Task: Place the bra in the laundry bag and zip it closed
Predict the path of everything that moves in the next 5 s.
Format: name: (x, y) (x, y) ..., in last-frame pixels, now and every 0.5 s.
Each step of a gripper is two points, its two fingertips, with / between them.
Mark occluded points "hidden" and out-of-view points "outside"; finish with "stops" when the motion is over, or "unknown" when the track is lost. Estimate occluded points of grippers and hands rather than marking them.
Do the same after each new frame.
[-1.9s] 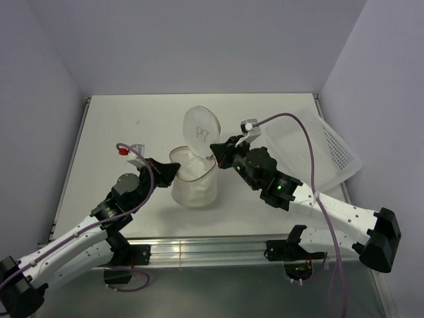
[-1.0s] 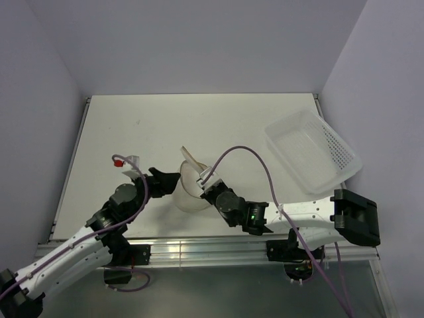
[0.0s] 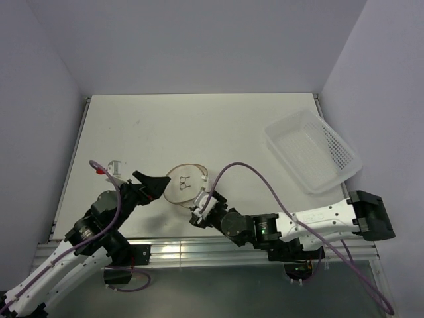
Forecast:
white mesh laundry bag: (187, 189) (188, 189) (188, 189) (193, 184) (199, 180) (201, 180) (200, 179) (201, 179) (203, 176) (206, 171) (213, 158)
robot's left gripper: (155, 183)/(169, 177) (157, 191)/(172, 185) (162, 195)/(171, 191) (174, 174)/(175, 174) (165, 163)/(172, 162) (206, 185)/(216, 189) (204, 184)/(215, 188) (208, 184)/(214, 187) (208, 181)/(209, 181) (200, 184)/(202, 184) (176, 189)/(176, 189)
robot's right gripper: (190, 206)/(202, 191) (197, 171)/(214, 165) (197, 179)/(209, 177) (209, 180)/(209, 179) (213, 177)/(213, 177) (213, 177)/(213, 177) (213, 177)/(213, 177) (214, 177)/(214, 177) (214, 175)/(214, 175) (218, 165)/(218, 166) (227, 152)/(227, 152)

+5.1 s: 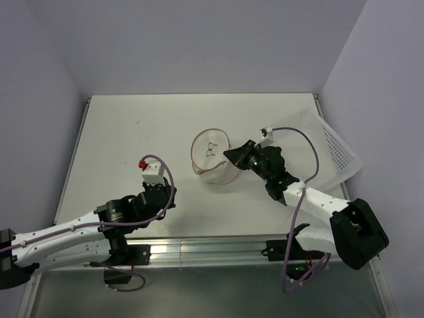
white mesh laundry bag: (215, 156) (211, 161) (210, 162) (209, 163) (209, 163) (210, 164) (211, 169) (210, 171) (209, 173) (208, 171) (205, 167)
robot's left gripper: (176, 188)/(176, 188) (184, 182)/(196, 180) (194, 177)/(201, 176) (193, 180)/(199, 178) (197, 180)/(201, 179) (198, 178)/(198, 178) (197, 177)/(197, 177) (203, 182)/(203, 182) (203, 183)/(204, 183) (204, 186)/(204, 186) (184, 184)/(184, 184)
robot's right gripper: (225, 152)/(225, 152) (223, 156)/(223, 156) (221, 158)/(222, 158) (222, 158)/(222, 158) (222, 158)/(222, 158) (221, 158)/(222, 158) (219, 160)/(233, 164) (207, 183)/(218, 185) (211, 177)/(218, 180) (213, 179)/(213, 179) (222, 171)/(222, 171)

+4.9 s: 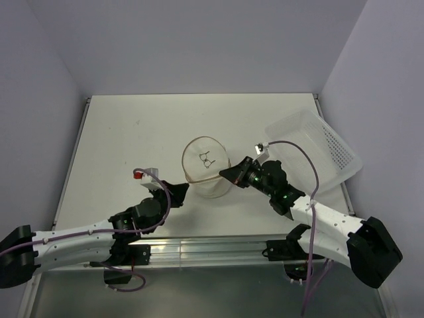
white mesh laundry bag: (207, 167) (197, 170) (201, 169) (200, 171) (201, 170) (192, 170) (195, 172) (196, 171) (197, 169) (195, 171) (193, 171)
robot's left gripper: (187, 183)/(187, 183) (183, 186)/(183, 186) (200, 184)/(200, 184) (202, 186)/(202, 186) (185, 185)/(185, 185) (180, 185)/(180, 185) (200, 186)/(201, 186) (198, 187)/(198, 187) (180, 186)/(180, 186) (195, 185)/(195, 185) (200, 184)/(200, 184)
robot's right gripper: (221, 172)/(221, 172) (213, 161)/(224, 164) (208, 183)/(218, 185) (209, 181)/(210, 181) (219, 172)/(219, 172) (213, 160)/(224, 163) (206, 180)/(216, 183) (209, 176)/(209, 176) (215, 165)/(215, 165) (205, 180)/(215, 182) (204, 177)/(210, 179)

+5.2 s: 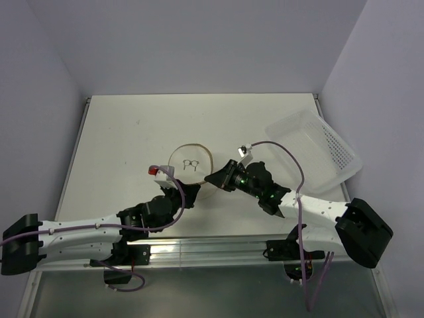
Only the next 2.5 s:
white mesh laundry bag: (193, 171) (193, 169) (191, 168) (195, 162) stops
robot's left gripper: (199, 184)/(199, 184) (181, 186)/(181, 186) (170, 187)/(179, 186) (148, 167)/(169, 163) (132, 170)/(150, 168) unknown
robot's right gripper: (206, 177)/(207, 177) (208, 170)/(208, 170) (206, 167)/(207, 168) (210, 154)/(225, 157) (256, 152)/(274, 153) unknown

